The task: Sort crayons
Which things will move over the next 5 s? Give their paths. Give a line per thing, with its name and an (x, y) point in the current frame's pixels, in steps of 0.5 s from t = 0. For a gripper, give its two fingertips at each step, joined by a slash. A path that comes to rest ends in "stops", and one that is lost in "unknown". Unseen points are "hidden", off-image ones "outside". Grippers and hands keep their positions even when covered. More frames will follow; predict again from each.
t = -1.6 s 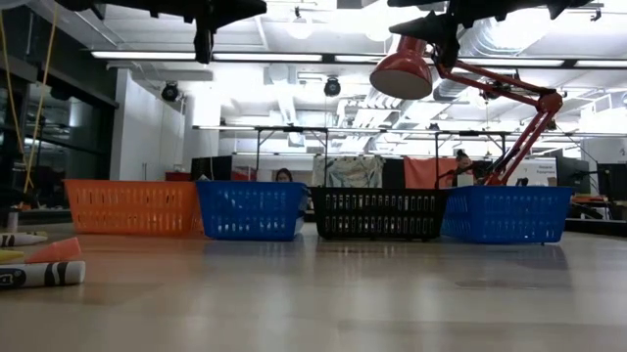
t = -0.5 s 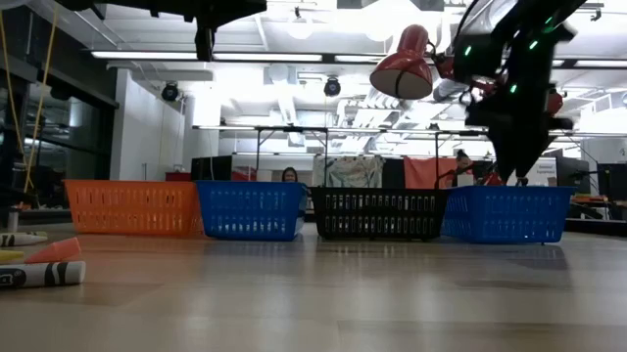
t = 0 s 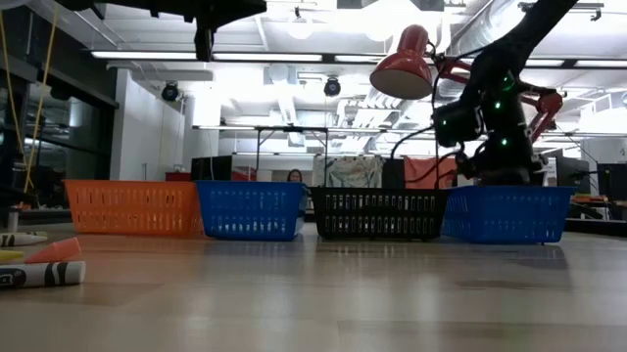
dark crayon: hidden hidden hidden hidden hidden hidden (463, 113) hidden (324, 59) hidden hidden
robot's right gripper: (526, 225)/(531, 219) (528, 235)/(527, 227) (534, 237)/(529, 234) (549, 235)/(548, 235) (557, 219)/(557, 219) (539, 177)/(539, 177) (404, 56)/(404, 56) (355, 9)/(355, 9) (297, 95)/(297, 95) (261, 138)/(261, 140) (258, 107)/(267, 138)

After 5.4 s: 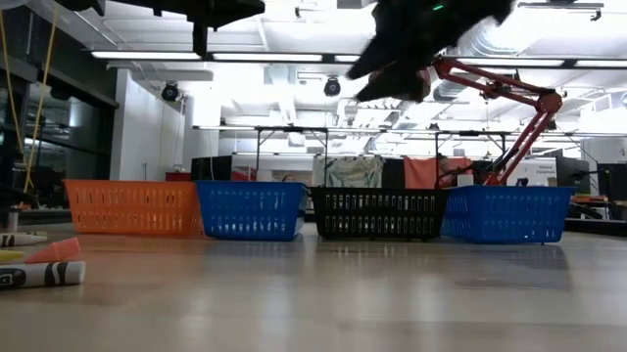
white crayon: (16, 240) (16, 240) (16, 240) (16, 240) (16, 240) (16, 240) (24, 236) (49, 228) (134, 217) (194, 237) (193, 237)
yellow crayon: (20, 236) (20, 236) (20, 236) (20, 236) (20, 236) (20, 236) (25, 236) (31, 237) (39, 238) stops
robot's left gripper: (265, 7)/(265, 7) (278, 34)/(278, 34) (167, 149)/(173, 148) (68, 188)/(81, 188) (44, 212)/(58, 211) (21, 245)/(31, 253) (38, 251)/(38, 251) (69, 213)/(69, 213) (188, 120)/(188, 120) (236, 96)/(236, 96) (172, 148)/(172, 148)
robot's right gripper: (357, 76)/(364, 96) (402, 71)/(410, 93) (402, 73)/(409, 95) (403, 76)/(411, 97) (404, 77)/(411, 98) (404, 78)/(411, 99) (404, 80)/(412, 100) stops

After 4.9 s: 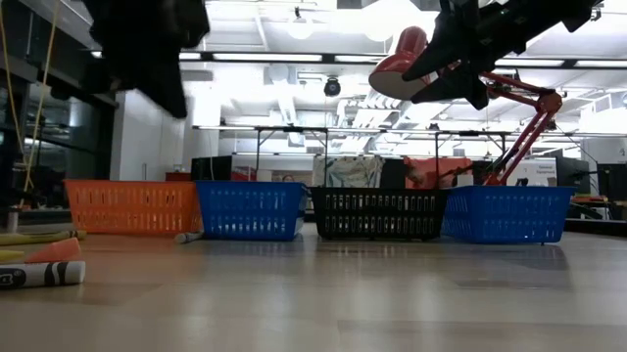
blue basket: (251, 210) (251, 210) (251, 210) (265, 210) (290, 211) (314, 211) (324, 211) (324, 211) (324, 211) (321, 211) (315, 211)
black basket: (378, 213) (378, 213) (378, 213) (390, 213) (411, 214) (431, 214) (444, 214) (445, 214) (445, 214) (440, 214) (432, 214)
blue basket: (506, 214) (506, 214) (506, 214) (518, 214) (538, 215) (558, 215) (577, 215) (578, 215) (578, 215) (571, 215) (561, 215)
white crayon: (193, 237) (193, 237) (193, 237) (196, 237) (201, 237) (207, 237) (181, 182) (231, 85) (269, 38) (269, 33) (269, 32)
robot's left gripper: (183, 123)/(183, 123) (163, 197)/(163, 197) (171, 221)/(188, 217) (180, 222)/(201, 217) (182, 248)/(204, 244) (176, 251)/(178, 251) (152, 206)/(152, 206) (228, 79)/(228, 79) (255, 49)/(255, 49) stops
robot's right gripper: (405, 81)/(412, 101) (414, 95)/(422, 113) (415, 97)/(423, 114) (415, 97)/(423, 114) (415, 97)/(423, 114) (415, 97)/(423, 114) (415, 97)/(423, 114) (438, 125)/(451, 140) (561, 169)/(562, 169) (577, 185)/(577, 185) (603, 195)/(603, 195)

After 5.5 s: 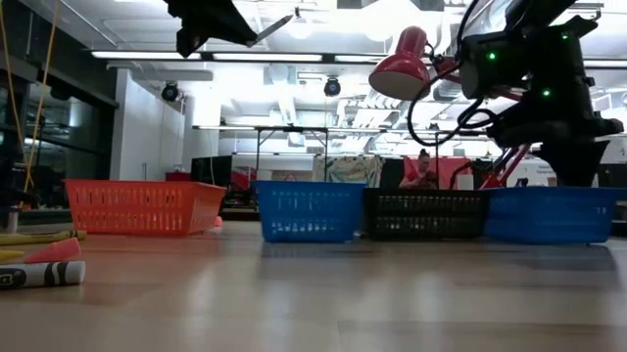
orange basket: (144, 207) (124, 207) (116, 207) stops
blue basket: (309, 211) (252, 210) (229, 209) stops
black basket: (424, 213) (374, 212) (354, 212) stops
blue basket: (550, 215) (500, 214) (480, 214) stops
white crayon: (269, 30) (253, 24) (241, 56) hidden hidden hidden hidden hidden hidden hidden hidden
robot's left gripper: (253, 43)/(253, 43) (233, 32)/(233, 32) (219, 71)/(219, 71) (212, 165)/(212, 165) (224, 159)/(224, 159) (255, 50)/(255, 49) (306, 47)/(314, 28) (327, 109)/(332, 88) (262, 176)/(272, 159) (143, 187)/(131, 174) (71, 281)/(32, 301)
robot's right gripper: (576, 203)/(576, 203) (528, 203)/(528, 203) (525, 195)/(525, 195) (527, 177)/(527, 177) (525, 177)/(525, 177) (503, 159)/(503, 159) (497, 127)/(497, 127) (482, 79)/(482, 79) (494, 89)/(494, 89) (497, 95)/(497, 95) (495, 97)/(495, 97)

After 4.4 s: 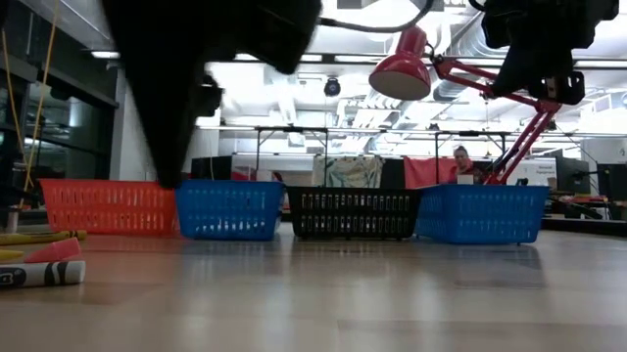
white crayon: (35, 275) (35, 275) (39, 271) (103, 181) (286, 42) (264, 95) (244, 139) (240, 148) hidden hidden hidden
robot's left gripper: (168, 188)/(163, 174) (71, 272)/(32, 288) (77, 292)/(74, 294) (188, 175)/(188, 175) (324, 18)/(324, 18) (269, 88)/(269, 88) (247, 138)/(247, 138) (244, 143)/(247, 139) (250, 123)/(263, 106) outside outside
robot's right gripper: (497, 94)/(497, 94) (496, 97)/(496, 97) (496, 99)/(496, 99) (497, 102)/(497, 102) (503, 108)/(503, 108) (506, 110)/(506, 110) (501, 110)/(501, 110) (501, 110)/(501, 110) (499, 107)/(499, 107) (480, 33)/(479, 43) outside

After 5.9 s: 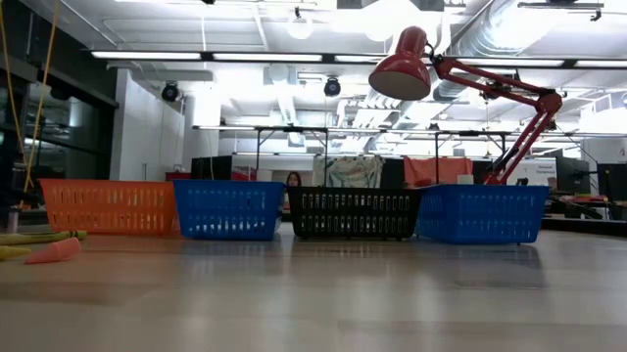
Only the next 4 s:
gray crayon: hidden hidden hidden hidden hidden hidden (345, 49) hidden (298, 5)
robot's right gripper: outside outside outside outside outside outside (353, 35)/(353, 35) outside outside

